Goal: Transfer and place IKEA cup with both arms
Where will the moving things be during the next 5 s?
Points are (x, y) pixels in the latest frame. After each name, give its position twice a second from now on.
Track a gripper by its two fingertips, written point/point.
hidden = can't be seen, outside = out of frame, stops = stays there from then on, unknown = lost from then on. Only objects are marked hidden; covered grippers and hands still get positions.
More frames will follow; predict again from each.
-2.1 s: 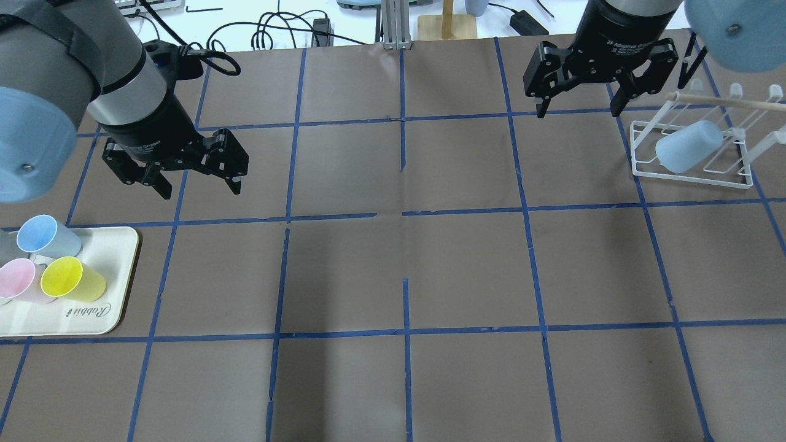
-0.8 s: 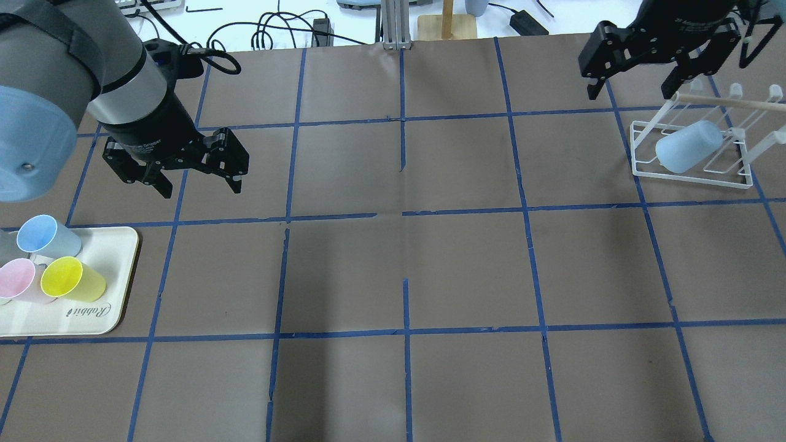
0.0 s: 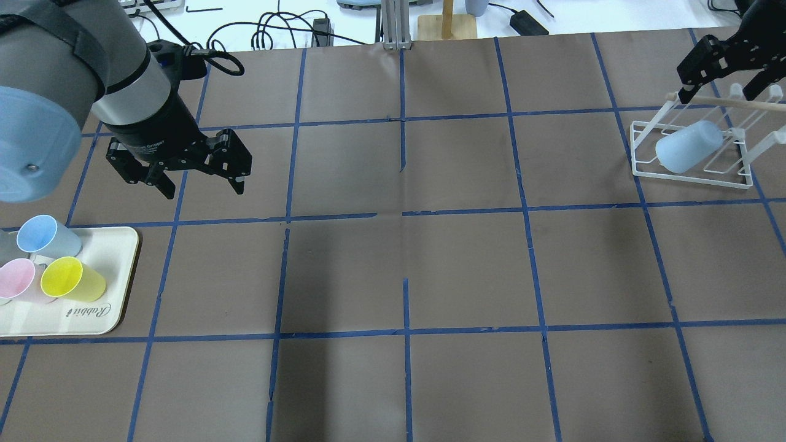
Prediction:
light blue plastic cup: (689, 146) (689, 146) (689, 146) (688, 148) (685, 148) (683, 147) (696, 139) (715, 127) (710, 105) (651, 85) (547, 59)
robot's left gripper: (176, 193)/(238, 188) (176, 193)/(238, 189) (176, 194)/(238, 189) (173, 193)/(236, 189) (171, 193)/(234, 188) (168, 193)/(231, 189) (168, 190)/(232, 185) (170, 188)/(234, 183) (172, 183)/(235, 178) (183, 170)/(244, 162) (237, 152)/(290, 134)
robot's right gripper: (685, 97)/(745, 94) (690, 113)/(740, 107) (681, 130)/(725, 123) (676, 138)/(719, 131) (675, 140)/(715, 133) (678, 140)/(710, 135) (683, 136)/(715, 131) (710, 119)/(744, 114) (745, 93)/(782, 89) (665, 69)/(687, 76) (562, 41)/(571, 57)

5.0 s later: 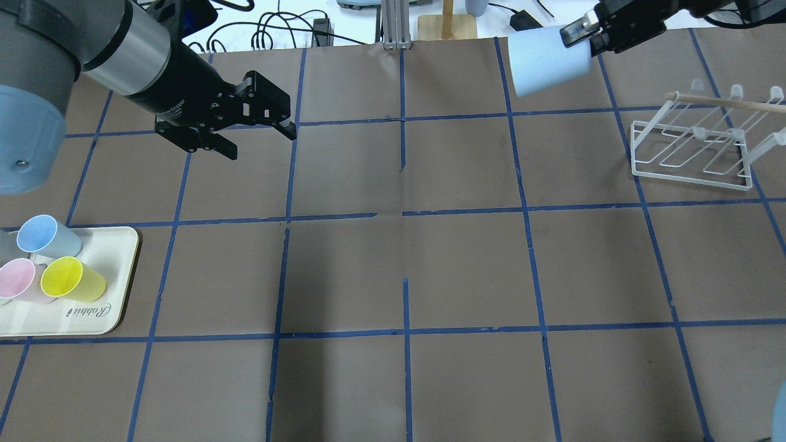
light blue plastic cup: (548, 59) (474, 62) (446, 61) (414, 52) (407, 53) stops
robot's left gripper: (236, 153)/(290, 134) (273, 112)/(305, 61) (303, 72)/outside (363, 68)/outside (381, 61)/outside (372, 52)/outside (376, 44)/outside (401, 54)/outside (415, 40)/outside (417, 35)/outside (418, 30)/outside
robot's right gripper: (563, 41)/(572, 57) (485, 44)/(491, 60) (460, 46)/(464, 63) (429, 37)/(434, 56) (423, 37)/(429, 56) (427, 36)/(432, 55) (426, 36)/(432, 55) (426, 35)/(432, 54) (427, 35)/(433, 53) (428, 33)/(434, 53) (434, 23)/(441, 53)

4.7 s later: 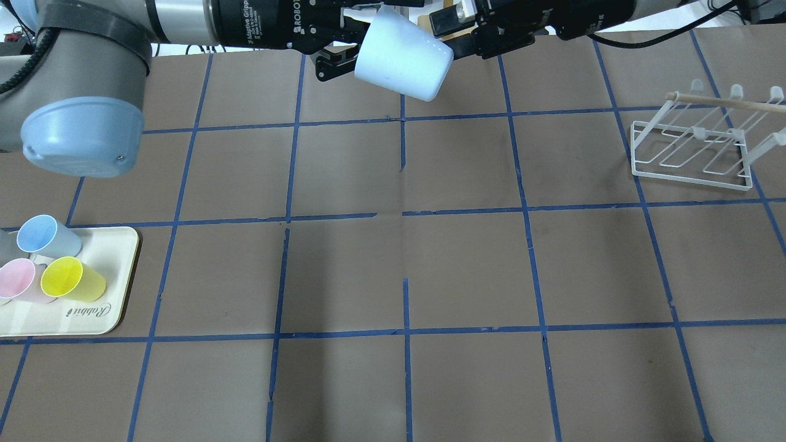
light blue plastic cup: (403, 55) (409, 52) (392, 63) (371, 76) (345, 95) (267, 155) (171, 192) (113, 211) (97, 223) (81, 234) (82, 241)
robot's left gripper: (418, 33)/outside (417, 26)/outside (414, 13)/(416, 3) (395, 23)/(395, 20) (354, 70)/(354, 68) (287, 142)/(288, 141) (187, 185)/(189, 185) (129, 207)/(131, 208) (112, 222)/(113, 223) (98, 231)/(99, 231) (99, 237)/(100, 238)
robot's right gripper: (429, 29)/(436, 53) (437, 23)/(444, 52) (467, 21)/(474, 54) (504, 68)/(517, 92) (543, 113)/(582, 125) (546, 120)/(607, 118) (525, 98)/(589, 96) (523, 103)/(586, 103) stops

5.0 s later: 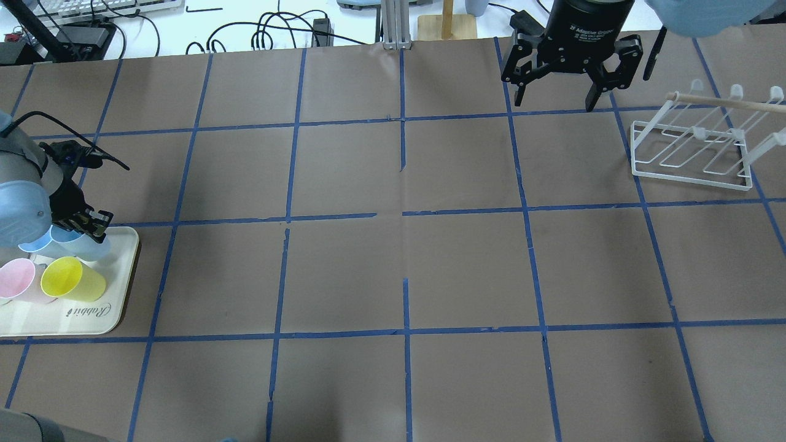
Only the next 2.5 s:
robot's left gripper: (99, 237)/(100, 238) (89, 238)/(110, 241) (65, 220)/(111, 227) (85, 179)/(136, 183) (138, 158)/(196, 160) (168, 175)/(231, 178)

